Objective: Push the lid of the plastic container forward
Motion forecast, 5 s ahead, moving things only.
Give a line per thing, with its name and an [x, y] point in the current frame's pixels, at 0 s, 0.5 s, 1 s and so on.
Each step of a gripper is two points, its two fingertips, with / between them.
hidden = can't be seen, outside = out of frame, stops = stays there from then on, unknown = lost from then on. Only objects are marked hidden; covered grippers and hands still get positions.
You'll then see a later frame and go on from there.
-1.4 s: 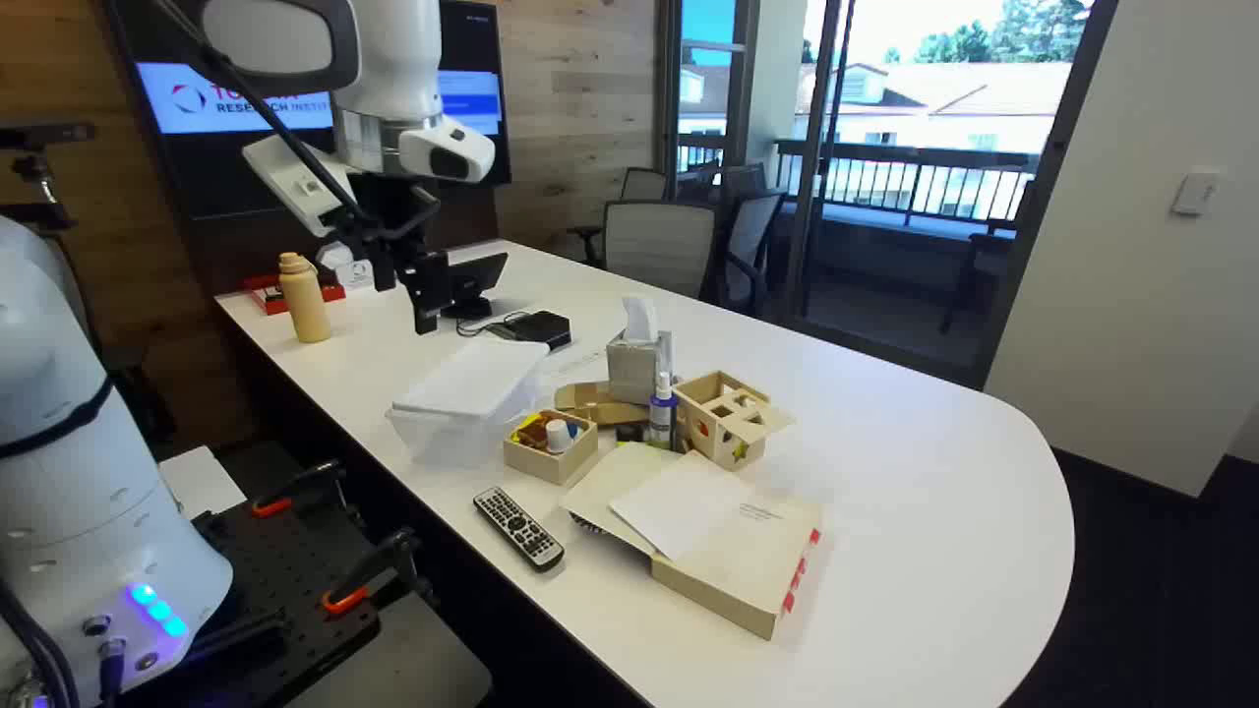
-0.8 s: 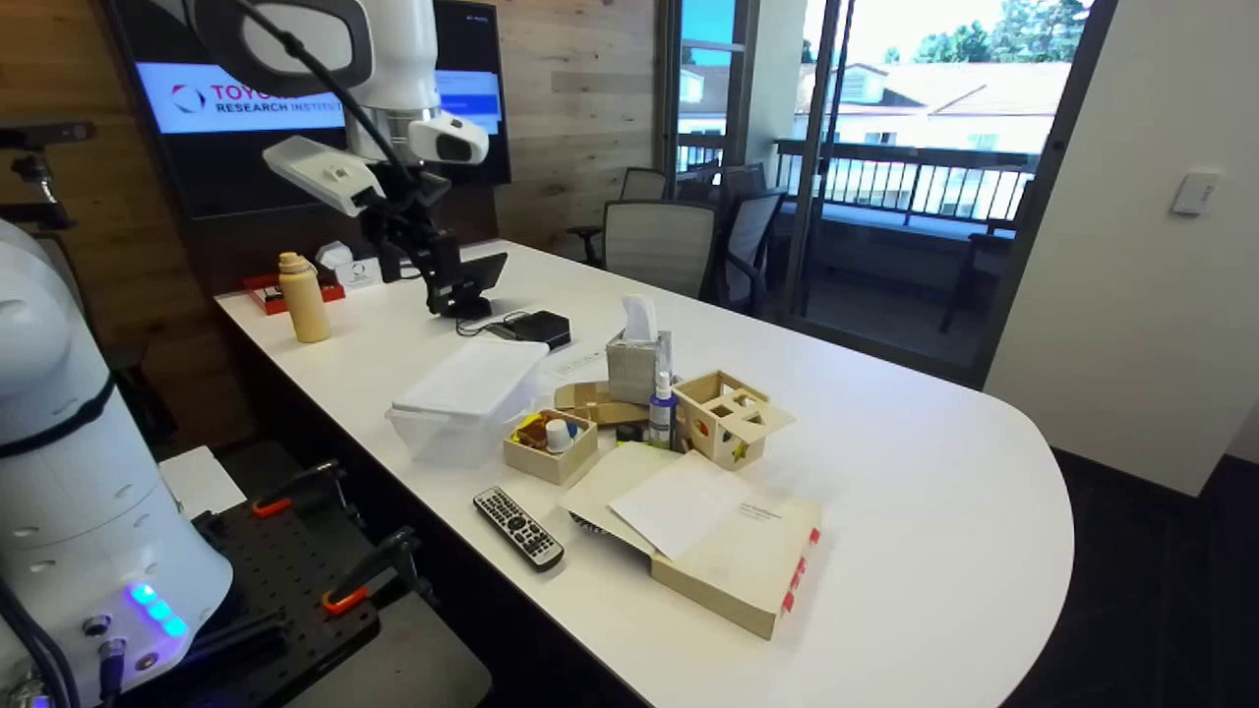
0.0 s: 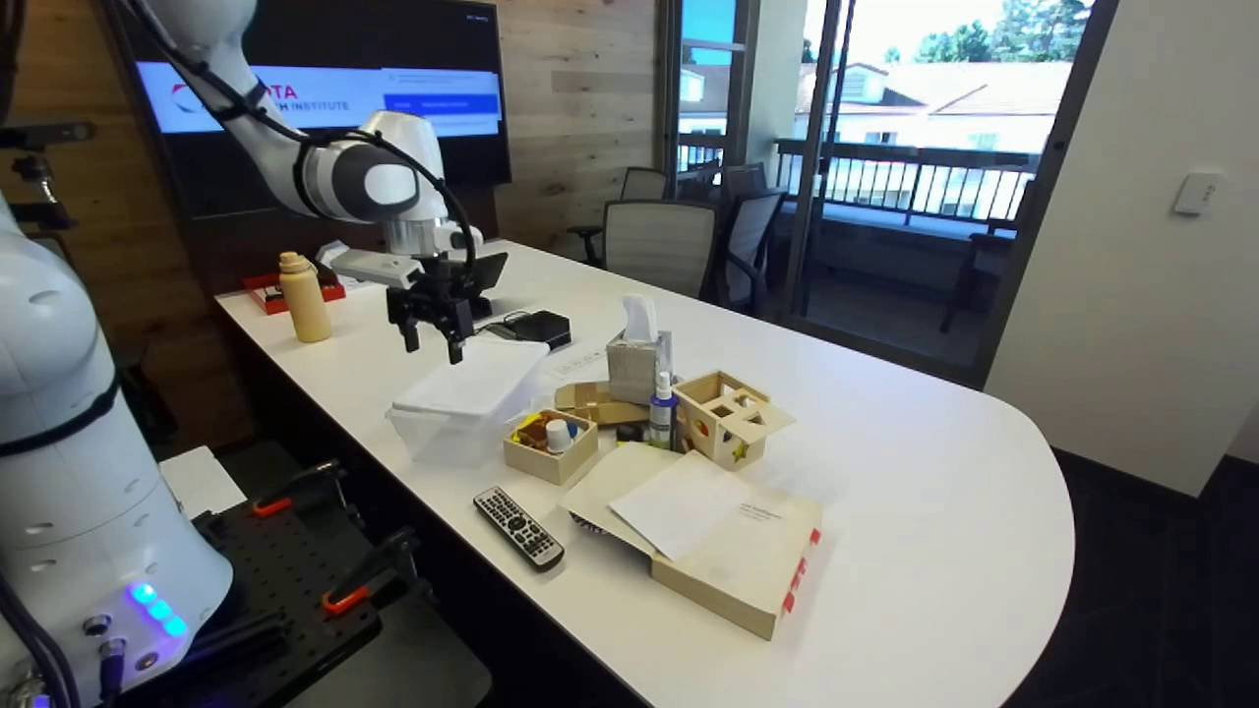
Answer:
white plastic lid: [474, 376] [474, 376] [474, 376] [474, 376] [476, 374] [479, 371] [483, 366] [489, 359] [494, 352] [497, 347] [500, 344]
gripper: [457, 360]/[416, 350] [459, 401]/[420, 389] [464, 416]/[426, 404] [464, 423]/[426, 411] [464, 421]/[426, 410] [463, 416]/[425, 406] [468, 407]/[430, 397] [475, 402]/[438, 393] [481, 396]/[444, 387] [484, 391]/[447, 383] [483, 382]/[446, 375]

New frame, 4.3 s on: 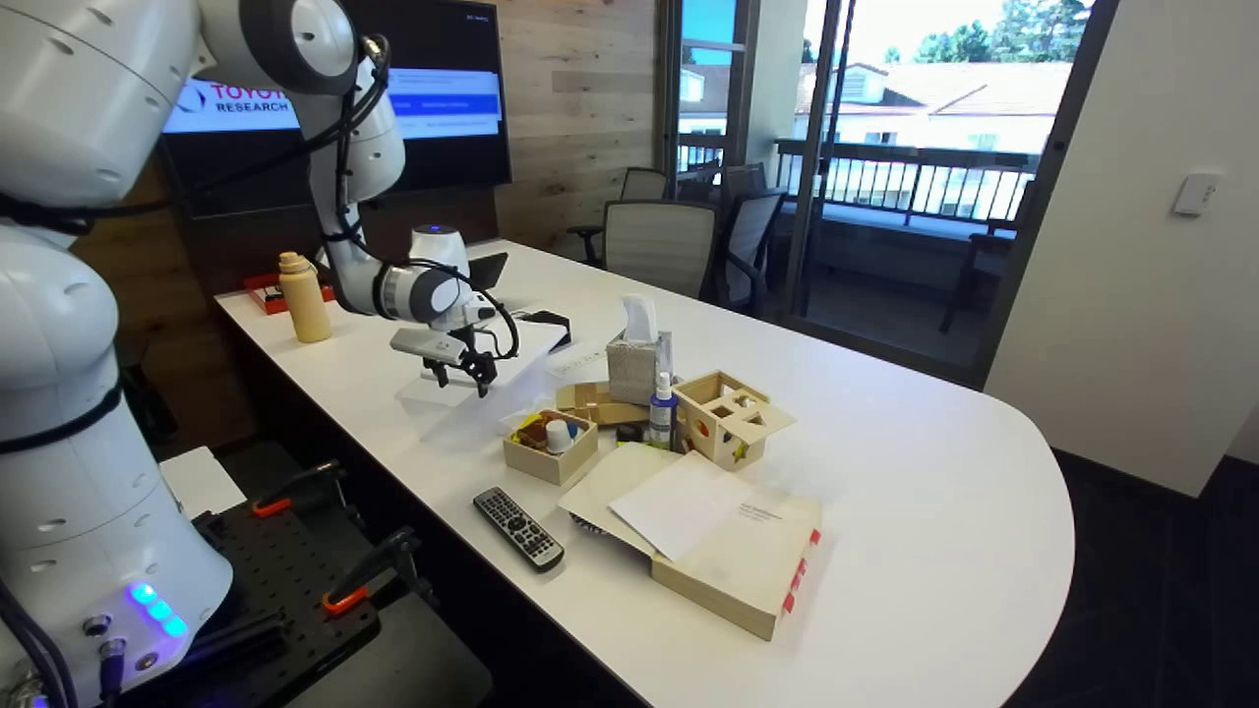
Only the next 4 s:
gripper: [483, 393]/[447, 384] [483, 386]/[446, 378] [484, 377]/[447, 371] [488, 378]/[451, 372] [495, 377]/[459, 371] [498, 378]/[462, 372] [499, 379]/[463, 373] [494, 383]/[457, 377] [506, 345]/[468, 340]

